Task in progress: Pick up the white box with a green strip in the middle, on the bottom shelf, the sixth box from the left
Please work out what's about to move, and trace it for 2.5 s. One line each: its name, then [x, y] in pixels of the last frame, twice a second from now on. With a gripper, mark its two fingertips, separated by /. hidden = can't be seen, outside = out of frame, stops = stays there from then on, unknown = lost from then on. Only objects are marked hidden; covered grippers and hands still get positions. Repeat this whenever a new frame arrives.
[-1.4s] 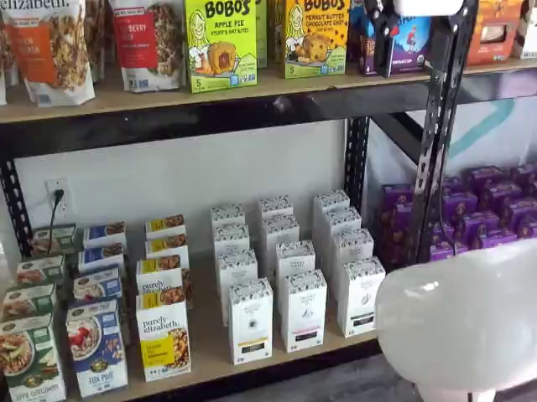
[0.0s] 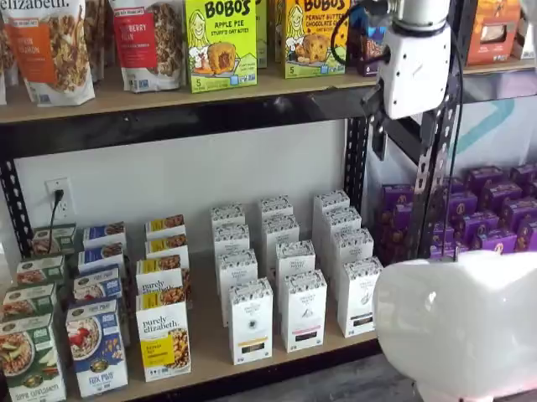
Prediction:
white robot gripper with black fingers: [380, 160]/[425, 153] [373, 196]/[415, 191] [367, 242]/[406, 236] [351, 268]/[389, 263] [345, 279]/[381, 274] [345, 280]/[380, 275]

